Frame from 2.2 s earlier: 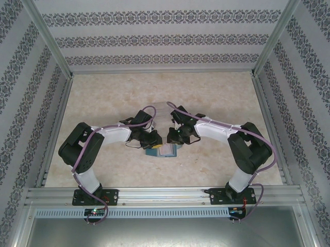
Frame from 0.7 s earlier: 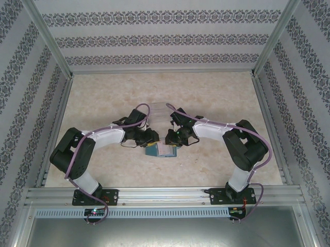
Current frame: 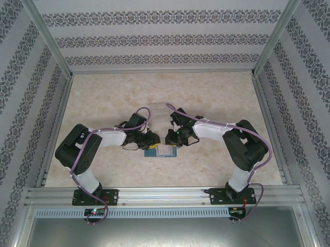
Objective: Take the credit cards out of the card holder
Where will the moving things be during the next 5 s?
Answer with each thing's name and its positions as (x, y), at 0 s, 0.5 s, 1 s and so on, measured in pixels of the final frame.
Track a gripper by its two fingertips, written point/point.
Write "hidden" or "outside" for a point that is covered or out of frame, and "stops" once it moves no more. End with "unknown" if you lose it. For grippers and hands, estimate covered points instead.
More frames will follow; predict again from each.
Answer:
pale pink credit card: (164, 146) (164, 146) (164, 146) (162, 146) (156, 144) (151, 136) (148, 127) (150, 118) (151, 109) (153, 104) (156, 99)
robot's left gripper: (157, 145)/(160, 143) (159, 144)/(161, 143) (160, 143)/(161, 142) (158, 142)/(158, 142) (153, 140)/(153, 140) (151, 137)/(151, 137) (148, 127)/(148, 127) (149, 117)/(149, 117) (154, 107)/(154, 107) (156, 97)/(156, 97) (162, 88)/(162, 88)
robot's right gripper: (168, 144)/(171, 145) (168, 144)/(171, 145) (168, 144)/(171, 145) (169, 144)/(172, 144) (170, 144)/(173, 145) (171, 137)/(176, 138) (177, 133)/(181, 134) (186, 127)/(190, 128) (189, 125)/(194, 127) (190, 125)/(194, 127) (193, 123)/(197, 124)

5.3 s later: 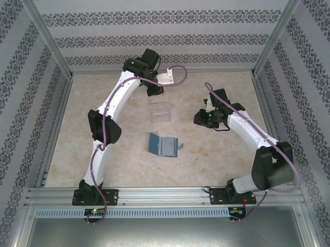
pale pink credit card: (157, 96) (158, 103) (159, 110) (159, 113) (159, 114) stops
robot's left gripper: (161, 92)/(161, 92) (161, 102)/(161, 102) (161, 107)/(161, 107) (161, 114)/(161, 114) (161, 114)/(161, 117) (162, 108)/(163, 112) (162, 95)/(165, 100) (159, 97)/(165, 100) (156, 122)/(162, 121) (161, 128)/(165, 128) (168, 138)/(169, 138)
robot's right gripper: (195, 122)/(200, 123) (196, 122)/(200, 123) (196, 122)/(200, 123) (196, 122)/(200, 123) (196, 122)/(200, 123) (194, 123)/(198, 124) (189, 124)/(193, 125) (178, 128)/(183, 129) (170, 136)/(174, 137) (173, 144)/(176, 145) (176, 147)/(177, 147)

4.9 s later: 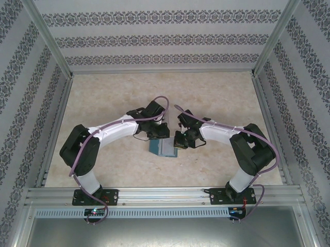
robot's left gripper: (166, 137)/(168, 137) (172, 142)/(173, 142) (172, 147)/(173, 147) (168, 147)/(173, 146) (160, 144)/(168, 145) (154, 143)/(161, 145) (151, 147)/(155, 147) (144, 138)/(149, 139) (157, 132)/(162, 132) (163, 141)/(165, 141) (161, 143)/(164, 142)
robot's right gripper: (176, 146)/(176, 146) (177, 146)/(177, 146) (177, 146)/(177, 146) (177, 146)/(177, 147) (177, 146)/(177, 147) (177, 146)/(177, 147) (177, 145)/(177, 145) (177, 143)/(178, 144) (177, 140)/(179, 141) (176, 138)/(178, 139) (172, 142)/(176, 144)

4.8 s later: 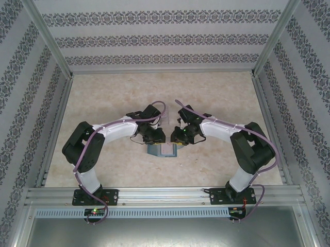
robot's left gripper: (161, 143)/(164, 142) (161, 145)/(163, 144) (159, 145)/(162, 145) (159, 145)/(162, 145) (158, 145)/(161, 145) (158, 146)/(162, 146) (157, 145)/(161, 146) (156, 145)/(158, 145) (154, 142)/(158, 142) (158, 141)/(162, 139) (157, 144)/(162, 142)

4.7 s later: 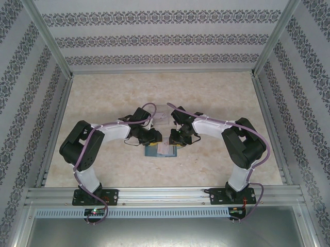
pale pink credit card: (163, 146) (164, 146) (166, 146) (165, 146) (163, 146) (158, 146) (156, 146) (156, 146) (156, 146) (155, 145) (153, 144)
robot's left gripper: (157, 143)/(162, 141) (159, 145)/(163, 143) (162, 145)/(164, 144) (161, 146)/(162, 146) (159, 144)/(159, 144) (153, 145)/(153, 144) (152, 145)/(152, 145) (152, 144)/(154, 144) (153, 144)/(155, 144) (154, 142)/(154, 142) (151, 139)/(152, 139)

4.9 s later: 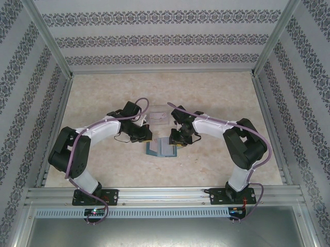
pale pink credit card: (154, 145) (152, 140) (148, 123) (156, 111) (157, 106) (158, 112) (157, 115) stops
robot's left gripper: (152, 140)/(152, 140) (151, 135)/(151, 135) (147, 120)/(147, 120) (151, 112)/(151, 112) (156, 107)/(156, 107) (156, 110)/(156, 110) (157, 114)/(157, 114) (157, 112)/(157, 115) (158, 108)/(159, 112) (157, 104)/(160, 108) (155, 105)/(160, 106)
robot's right gripper: (172, 144)/(177, 145) (174, 141)/(179, 142) (181, 132)/(186, 133) (187, 127)/(191, 128) (190, 125)/(195, 127) (191, 125)/(196, 126) (191, 125)/(196, 126) (191, 126)/(196, 127) (190, 126)/(194, 127) (181, 131)/(185, 131) (174, 133)/(179, 134)

